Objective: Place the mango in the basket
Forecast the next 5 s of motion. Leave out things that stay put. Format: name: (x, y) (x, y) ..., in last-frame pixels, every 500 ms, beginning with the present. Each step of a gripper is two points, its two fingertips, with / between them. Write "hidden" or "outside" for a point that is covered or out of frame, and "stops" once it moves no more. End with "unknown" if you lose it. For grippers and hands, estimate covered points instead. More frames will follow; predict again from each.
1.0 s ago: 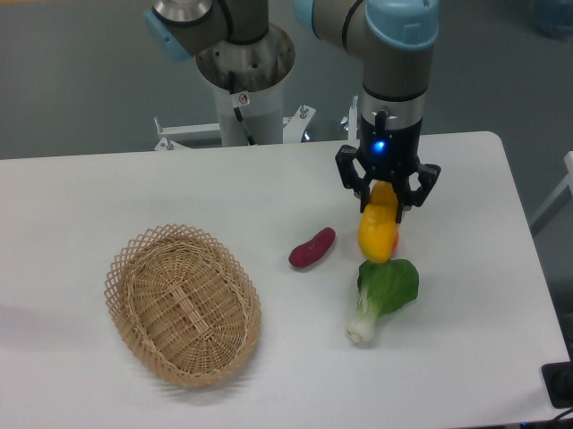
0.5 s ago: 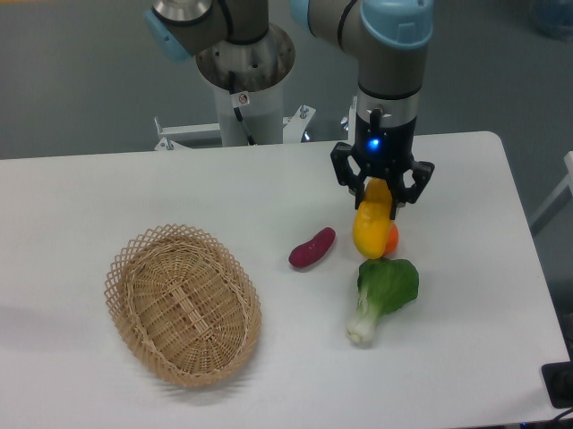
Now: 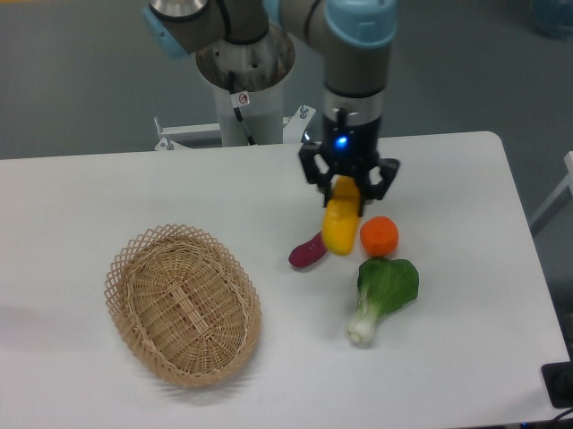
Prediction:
yellow mango: (341, 215) (258, 254) (202, 299) (189, 312) stops
gripper: (366, 209)/(333, 201) (281, 235)/(249, 229) (218, 294)/(187, 289) (203, 308)/(173, 303) (202, 311)/(166, 303) (206, 311)/(157, 301) (254, 302)/(202, 297) (311, 271)/(257, 263) (345, 243)/(289, 235) (362, 220)/(309, 203) (366, 214)/(314, 195)

